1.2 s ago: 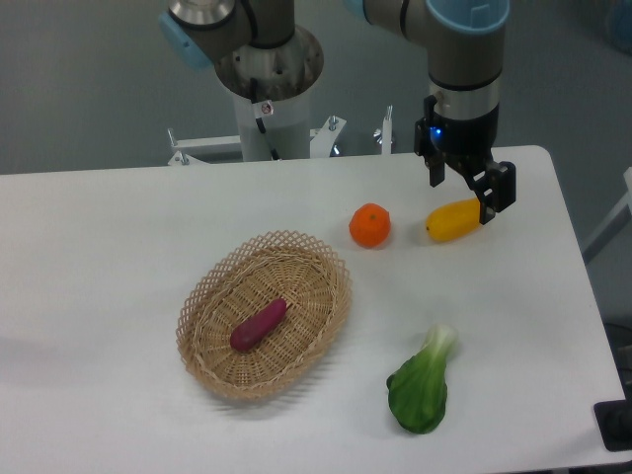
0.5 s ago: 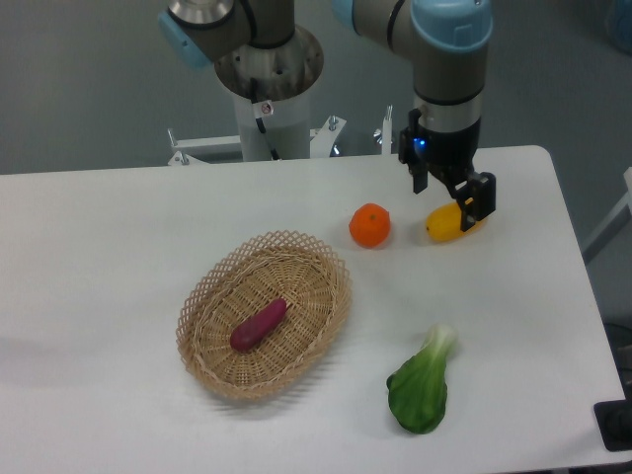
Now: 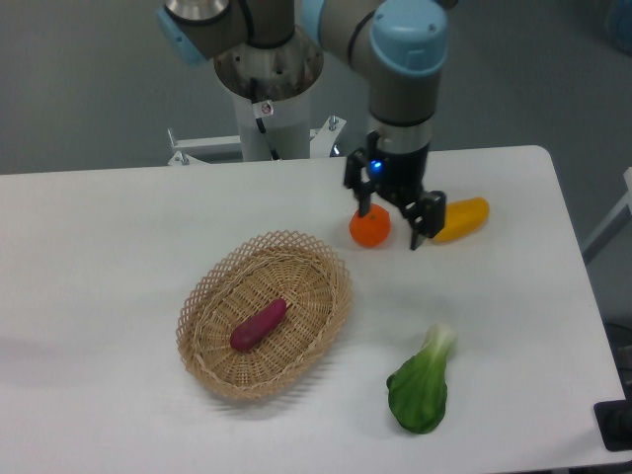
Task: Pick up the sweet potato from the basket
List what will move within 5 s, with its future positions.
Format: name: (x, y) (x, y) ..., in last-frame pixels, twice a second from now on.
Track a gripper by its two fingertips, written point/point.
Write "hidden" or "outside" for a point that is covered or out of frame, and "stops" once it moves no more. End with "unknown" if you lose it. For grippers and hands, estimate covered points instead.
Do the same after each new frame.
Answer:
purple sweet potato: (259, 325) (259, 325) (259, 325) (259, 325) (259, 325) (259, 325) (257, 325) (303, 316) (376, 286) (437, 252) (451, 244)
gripper: (416, 244)/(368, 214) (340, 277)/(288, 252) (288, 326)/(241, 299) (276, 332)/(233, 303) (271, 338)/(229, 308) (268, 340)/(241, 320) (261, 335)/(250, 327) (280, 334)/(269, 325) (379, 298)/(366, 289) (447, 257)/(433, 248) (450, 254)/(437, 245)

